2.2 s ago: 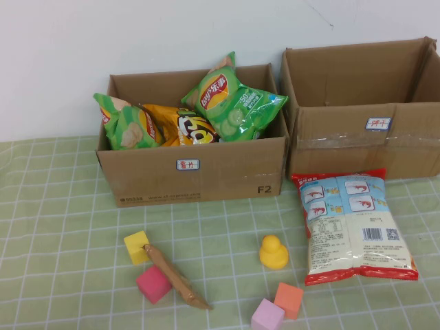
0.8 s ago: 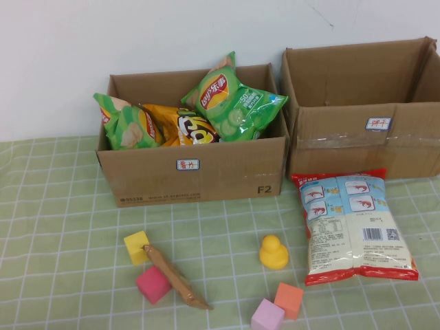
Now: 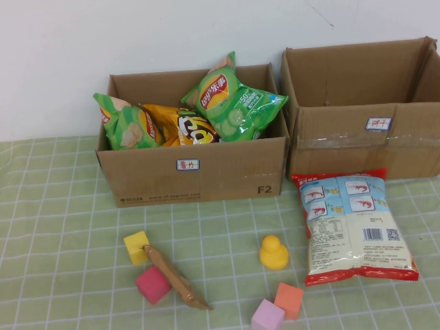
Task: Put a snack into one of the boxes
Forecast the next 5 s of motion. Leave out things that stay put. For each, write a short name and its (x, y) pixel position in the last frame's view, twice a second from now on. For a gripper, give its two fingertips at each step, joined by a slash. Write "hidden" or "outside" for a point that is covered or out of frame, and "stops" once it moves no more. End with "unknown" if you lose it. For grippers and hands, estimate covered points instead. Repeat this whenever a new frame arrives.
small brown snack packet: (176, 277) (176, 277) (176, 277) (176, 277) (176, 277) (177, 276) (178, 275) (177, 276) (179, 275) (198, 251) (245, 165)
robot's left gripper: outside outside (9, 309)/(9, 309) (122, 264)/(122, 264) (188, 289)/(189, 289) (176, 322)/(176, 322) (155, 309)/(194, 310) (172, 298)/(207, 296) (178, 310)/(199, 310) (187, 311)/(192, 311) (252, 209)/(256, 210)

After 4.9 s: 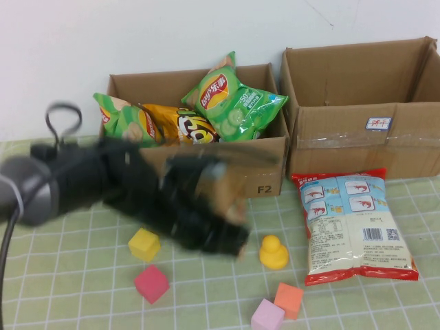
small brown snack packet: (228, 208) (292, 66) (319, 29) hidden hidden hidden hidden hidden hidden hidden hidden
robot's left gripper: (231, 248)/(236, 249) (315, 62)/(320, 63) (322, 68)/(333, 70) (317, 104)/(325, 106) (226, 77)/(226, 77) (166, 10)/(166, 10) (83, 128)/(83, 128) (84, 247)/(84, 247) (70, 308)/(71, 308) (71, 307)/(71, 307) (78, 307)/(78, 307)
robot's right gripper: outside outside outside outside outside outside outside outside outside outside (398, 218)/(428, 214)

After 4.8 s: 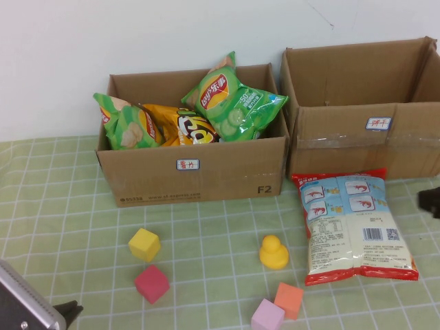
red, blue and cream shrimp chips bag: (353, 228) (353, 230) (335, 225) (324, 222) (307, 206) (278, 188) (217, 114) (191, 84) (183, 68) (190, 87) (193, 97)
yellow rubber duck: (274, 253) (274, 253) (269, 252) (264, 249) stops
robot's left gripper: (74, 311)/(74, 311) (81, 298)/(81, 298) (83, 293)/(83, 293) (83, 293)/(83, 293) (83, 293)/(83, 293) (83, 293)/(83, 293) (84, 290)/(84, 290) (84, 289)/(84, 289) (83, 295)/(83, 295) (82, 296)/(83, 296) (80, 298)/(80, 298)
robot's right gripper: (418, 199)/outside (376, 240)/(401, 234) (347, 249)/(363, 250) (341, 239)/(344, 240) (320, 216)/(321, 217) (295, 207)/(296, 207) (238, 134)/(239, 134) (193, 53)/(199, 51) (182, 65)/(206, 62) (198, 46)/(224, 37) (260, 76)/(261, 74)

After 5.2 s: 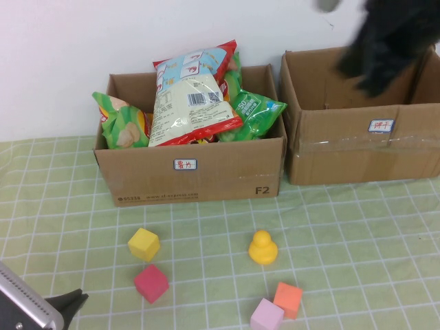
robot's left gripper: (80, 298)/(80, 298) (83, 288)/(83, 288) (68, 270)/(68, 270) (67, 275)/(67, 275) (52, 281)/(52, 281) outside outside outside stops
robot's right gripper: (354, 64)/(355, 63) outside outside outside outside outside outside outside outside outside outside

